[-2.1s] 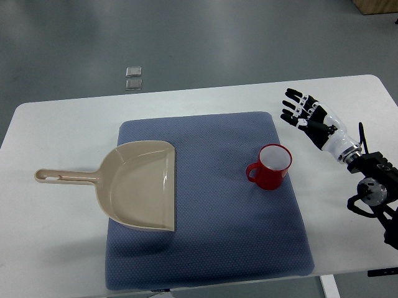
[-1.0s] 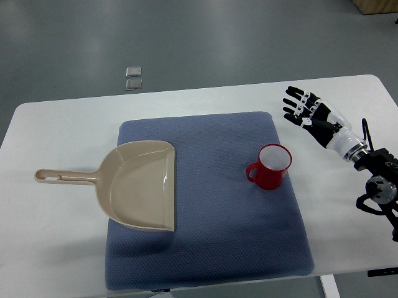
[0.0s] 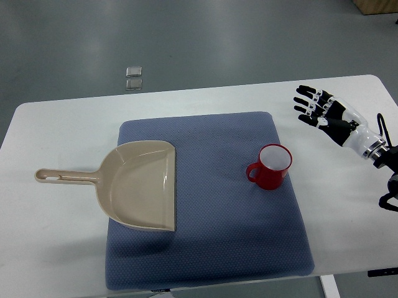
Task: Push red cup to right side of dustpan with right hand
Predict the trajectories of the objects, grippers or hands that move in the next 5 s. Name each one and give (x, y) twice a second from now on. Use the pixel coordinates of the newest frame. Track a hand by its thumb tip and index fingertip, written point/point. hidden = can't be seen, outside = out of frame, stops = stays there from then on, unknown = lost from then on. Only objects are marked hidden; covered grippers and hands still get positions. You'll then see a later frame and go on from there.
right robot hand: (299, 117)/(297, 90) (308, 124)/(305, 94) (311, 140)/(306, 107) (301, 160)/(292, 123) (296, 165)/(287, 129) (287, 170)/(277, 134) (281, 175)/(270, 138) (276, 175)/(266, 139) (271, 176)/(262, 140) (267, 177)/(259, 142) (263, 175)/(255, 142)

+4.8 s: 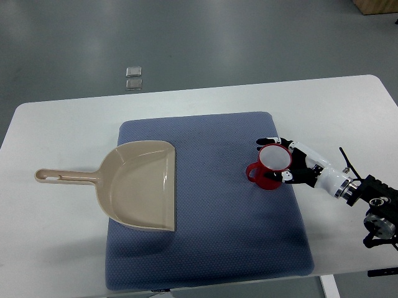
red cup: (271, 166) (267, 168) (263, 169) (256, 173) (246, 176) (233, 182) (220, 186) (207, 191) (198, 195) (192, 197) (193, 199)
right robot hand: (264, 175)/(257, 142) (260, 176)/(252, 144) (256, 177)/(248, 146) (249, 180)/(241, 149) (239, 183)/(230, 151) (226, 189)/(216, 158) (213, 193)/(202, 161) (199, 198)/(189, 164) (189, 202)/(179, 168) (184, 205)/(174, 171) (186, 208)/(175, 171)

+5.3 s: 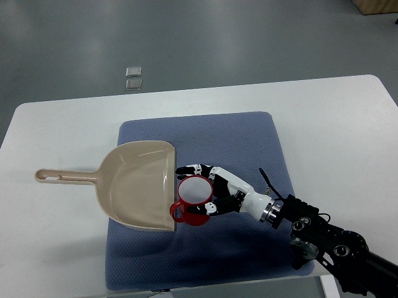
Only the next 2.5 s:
right robot hand: (187, 209)/(176, 171) (196, 208)/(183, 168) (202, 214)/(188, 173) (223, 199)/(211, 160) (252, 153)/(252, 121) (276, 115)/(284, 91)

